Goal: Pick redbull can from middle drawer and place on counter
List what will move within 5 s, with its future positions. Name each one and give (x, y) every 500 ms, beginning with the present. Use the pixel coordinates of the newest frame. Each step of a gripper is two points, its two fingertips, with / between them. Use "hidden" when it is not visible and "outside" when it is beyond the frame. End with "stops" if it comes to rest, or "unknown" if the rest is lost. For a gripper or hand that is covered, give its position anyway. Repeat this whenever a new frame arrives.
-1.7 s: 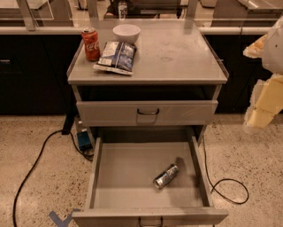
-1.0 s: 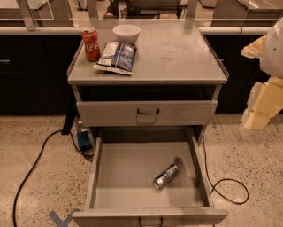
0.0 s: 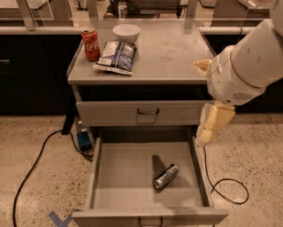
robot gripper: (200, 143)/(193, 64) (194, 144)/(185, 73) (191, 145)/(183, 77) (182, 151)/(175, 86) (175, 162)/(170, 101) (169, 175)/(167, 118) (167, 186)/(168, 132) (166, 192)/(168, 141) (166, 192)/(170, 143) (164, 192)/(170, 145) (164, 193)/(171, 151)

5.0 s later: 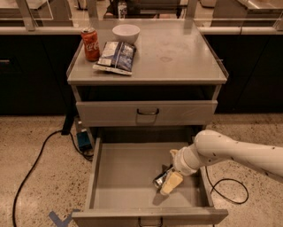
robot gripper: (164, 193)/(171, 151) (164, 195)/(170, 156) (164, 196)/(168, 158) (165, 196)/(166, 159) (165, 196)/(164, 159) (162, 193)/(161, 158) (161, 193)/(160, 158) (161, 194)/(159, 160) (163, 196)/(160, 163) (163, 195)/(161, 162) (164, 195)/(162, 161)

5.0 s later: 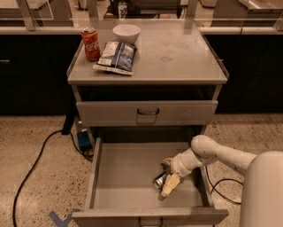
Red Bull can: (166, 176) (164, 179) (163, 182) (162, 182) (164, 176) (165, 171) (169, 158) (173, 145) (176, 140) (184, 121) (189, 101)
robot gripper: (164, 195)/(162, 161) (162, 193)/(161, 164) (161, 192)/(161, 166) (160, 189)/(161, 167) (162, 183)/(162, 165) (163, 177)/(164, 162) (167, 164)/(168, 150) (171, 151)/(173, 137) (174, 146)/(176, 131) (182, 128)/(184, 112) (187, 108)/(190, 92)

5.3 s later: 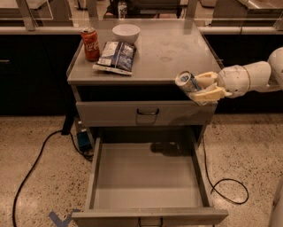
Red Bull can: (192, 88) (191, 70) (187, 62) (182, 51) (175, 39) (169, 43) (164, 50) (163, 49) (168, 46) (173, 45) (175, 50)
robot gripper: (190, 96)/(193, 78) (188, 78)/(192, 61) (184, 70)/(188, 53) (179, 59)/(183, 42) (172, 48)/(176, 31) (167, 52)/(171, 35) (161, 57)/(165, 42) (161, 57)/(165, 42) (164, 53)/(170, 38) (169, 51)/(175, 37) (171, 55)/(176, 43)

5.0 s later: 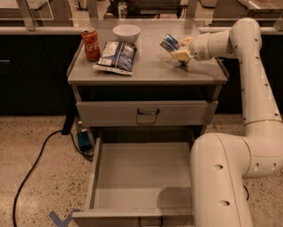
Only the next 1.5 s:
Red Bull can: (175, 50) (175, 50) (174, 50) (171, 56)
robot gripper: (171, 55)/(176, 43) (171, 55)/(176, 43) (170, 55)/(177, 42) (168, 65)/(181, 40)

